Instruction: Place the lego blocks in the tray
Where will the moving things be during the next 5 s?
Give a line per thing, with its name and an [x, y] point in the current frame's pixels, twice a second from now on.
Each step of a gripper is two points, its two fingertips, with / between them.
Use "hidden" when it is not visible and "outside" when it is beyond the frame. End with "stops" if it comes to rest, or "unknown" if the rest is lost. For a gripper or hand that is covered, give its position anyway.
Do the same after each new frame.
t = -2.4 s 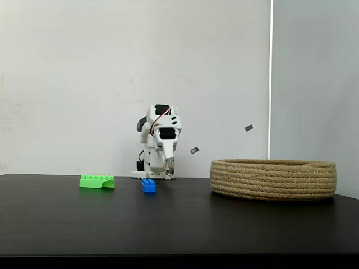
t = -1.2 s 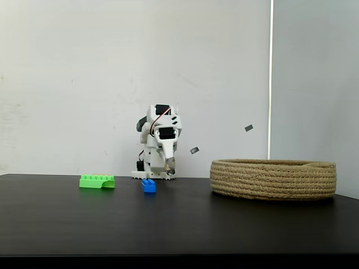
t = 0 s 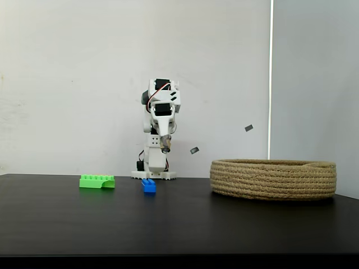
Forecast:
blue lego block: [149, 186] [149, 186] [149, 186] [149, 186] [149, 186] [149, 186] [148, 186] [147, 180] [171, 154] [236, 130] hidden
gripper: [171, 149]/[171, 149] [161, 150]/[160, 150] [144, 164]/[137, 164] [143, 160]/[129, 157] [140, 178]/[130, 175] [148, 186]/[134, 183] [147, 197]/[132, 195] [150, 202]/[145, 202] [180, 163]/[173, 161] [249, 139]/[242, 138] [271, 147]/[251, 150]

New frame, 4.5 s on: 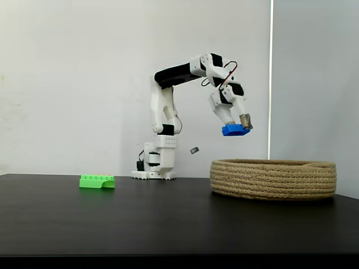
green lego block: [97, 182] [97, 182] [97, 182] [97, 182] [97, 182] [97, 182] [100, 181] [135, 154] [174, 141] [202, 150] [229, 158]
gripper: [249, 139]/[242, 138] [271, 147]/[251, 150] [226, 158]/[201, 160] [144, 155]/[115, 156] [113, 164]/[83, 163] [97, 190]/[68, 188] [98, 196]/[89, 196] [125, 171]/[116, 170] [191, 130]/[181, 131] [235, 153]/[226, 154] [255, 162]/[242, 163]

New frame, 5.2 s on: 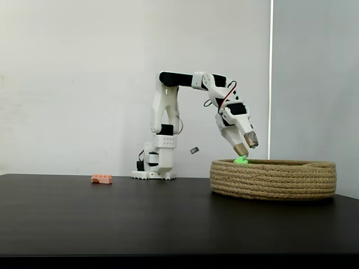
pink lego block: [102, 179] [102, 179] [102, 179] [102, 179] [102, 179] [129, 161] [164, 139] [197, 132] [230, 136] [250, 138] hidden
gripper: [256, 162]/[238, 164] [214, 155]/[191, 156] [128, 165]/[105, 164] [109, 171]/[84, 169] [103, 184]/[79, 182] [105, 192]/[95, 191] [137, 163]/[128, 163] [234, 127]/[226, 128] [257, 141]/[240, 144] [262, 136]/[231, 146] [263, 142]/[231, 164]

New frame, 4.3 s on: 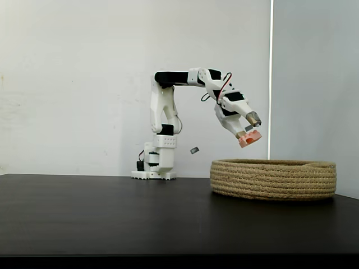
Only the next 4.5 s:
gripper: [259, 144]/[233, 149] [266, 133]/[232, 151] [266, 142]/[234, 166] [264, 143]/[229, 169] [220, 108]/[219, 108] [181, 134]/[181, 134] [175, 164]/[175, 164] stops

